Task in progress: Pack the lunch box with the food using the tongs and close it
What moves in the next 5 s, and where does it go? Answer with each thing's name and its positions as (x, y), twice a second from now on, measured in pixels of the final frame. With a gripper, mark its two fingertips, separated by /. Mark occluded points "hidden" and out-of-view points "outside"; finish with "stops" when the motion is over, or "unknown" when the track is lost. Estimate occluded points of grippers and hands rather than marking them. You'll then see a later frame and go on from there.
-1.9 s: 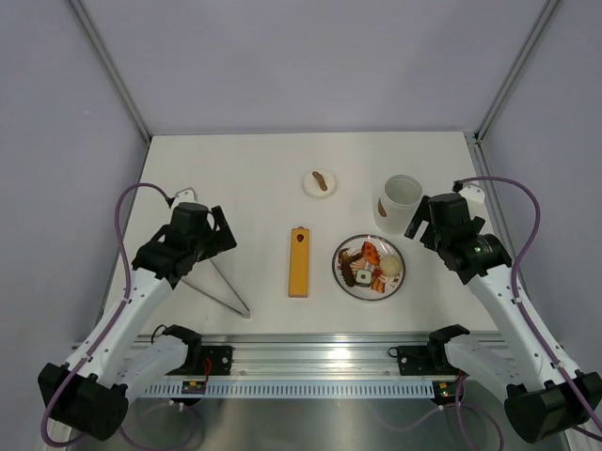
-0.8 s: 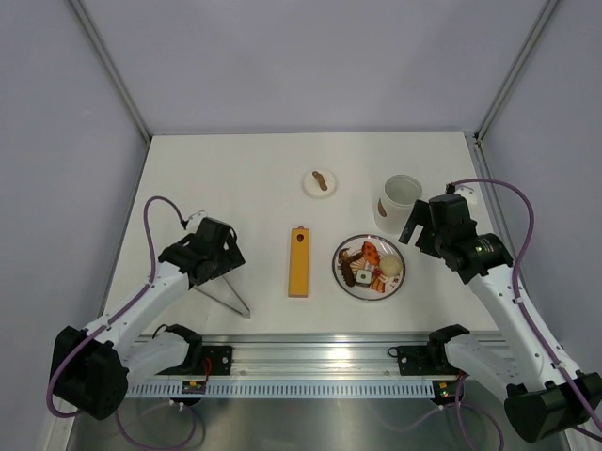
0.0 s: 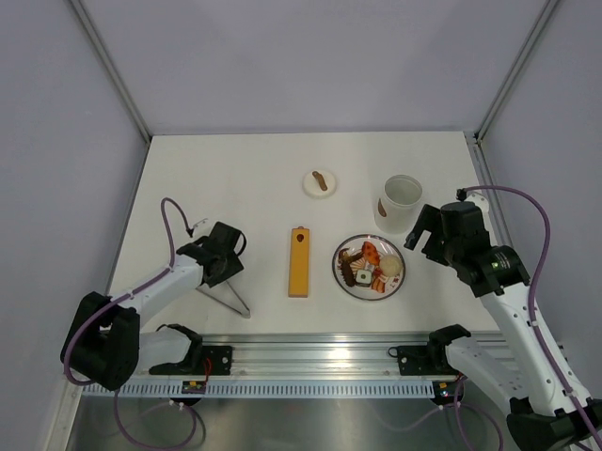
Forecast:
metal tongs: (213, 282) (228, 266) (257, 232) (260, 236) (261, 236) (261, 236) (261, 236) (261, 236) (266, 234) stops
left gripper: (211, 265)/(231, 257) (219, 260)/(238, 256) (248, 224)/(272, 226) (254, 209)/(291, 209) (252, 193)/(288, 192) (248, 212)/(282, 211) (249, 214)/(283, 213) (249, 216)/(284, 214) (256, 211)/(289, 208) (256, 212)/(285, 209) (264, 214)/(280, 213)

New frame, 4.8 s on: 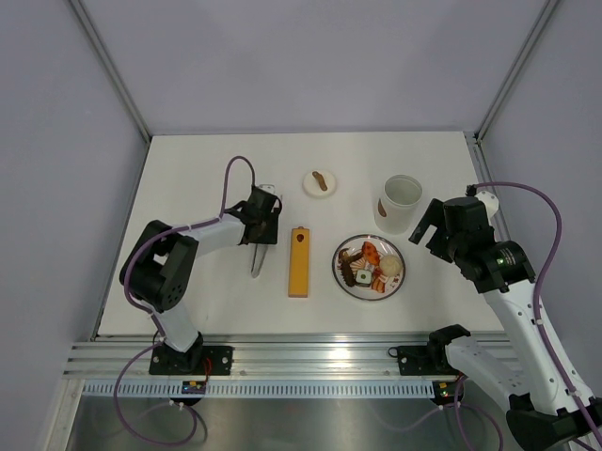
metal tongs: (264, 234) (272, 239) (280, 244) (287, 249) (295, 254) (303, 259) (311, 264) (318, 269) (326, 274) stops
left gripper: (261, 212)/(277, 210) (269, 217)/(285, 217) (278, 223)/(292, 224) (286, 228)/(300, 231) (295, 233)/(307, 238) (304, 238)/(314, 244) (312, 243)/(322, 251) (321, 248)/(329, 258) (330, 253)/(336, 265) stops

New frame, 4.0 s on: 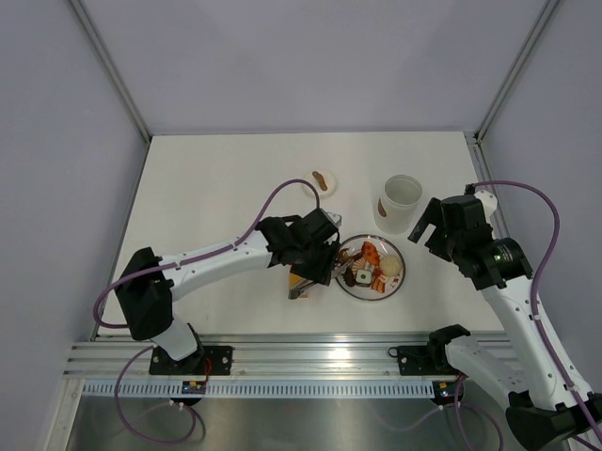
dark brown spiky food piece: (348, 274) (349, 273) (350, 272) (351, 271) (352, 270) (353, 269) (354, 268) (355, 267) stops

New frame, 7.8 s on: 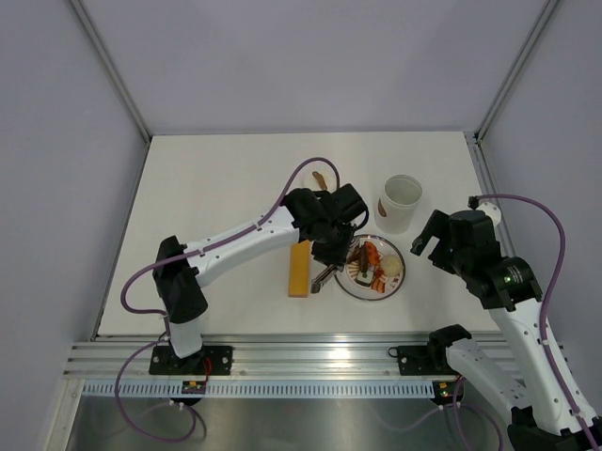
metal tongs: (338, 265) (342, 261) (345, 257) (349, 255) (350, 258) (351, 260) (350, 257) (348, 255) (350, 252) (352, 254) (355, 257)
left gripper: (340, 246)/(349, 253) (343, 241)/(357, 251) (347, 236)/(365, 248) (354, 233)/(372, 244) (354, 237)/(372, 248) (355, 239)/(372, 251) (356, 244)/(365, 252) (356, 239)/(366, 248) (359, 230)/(376, 240) (363, 231)/(381, 241) (367, 238)/(383, 248)

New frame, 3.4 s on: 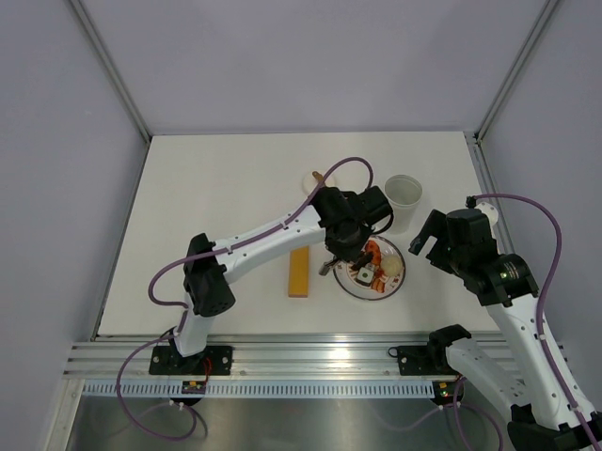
metal tongs: (348, 256) (350, 253) (352, 254) (355, 257) (356, 260) (357, 265) (356, 265) (355, 261) (351, 245) (358, 210) (374, 193)
dark brown spiky food piece: (362, 260) (362, 260) (362, 260) hidden hidden hidden hidden hidden hidden (392, 185) (402, 180)
left gripper: (356, 241)/(365, 249) (359, 232)/(375, 241) (362, 230)/(381, 240) (366, 237)/(382, 247) (368, 241)/(384, 251) (369, 246)/(382, 256) (368, 248)/(379, 257) (367, 245)/(376, 254) (363, 227)/(371, 235) (366, 190)/(373, 198) (377, 174)/(384, 181)

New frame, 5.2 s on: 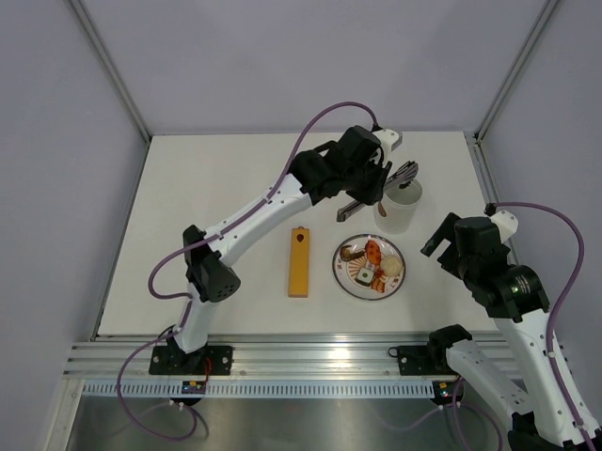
metal tongs: (379, 191) (377, 195) (374, 200) (359, 206) (340, 262) (340, 274) (342, 279) (342, 278) (340, 276) (340, 276) (340, 269)
left gripper: (382, 172)/(388, 179) (381, 175)/(389, 182) (376, 177)/(387, 186) (358, 186)/(365, 197) (345, 241)/(355, 249) (347, 252)/(357, 260) (351, 257)/(361, 266) (352, 257)/(362, 267) (351, 257)/(360, 266) (352, 256)/(361, 265) (351, 253)/(358, 260)

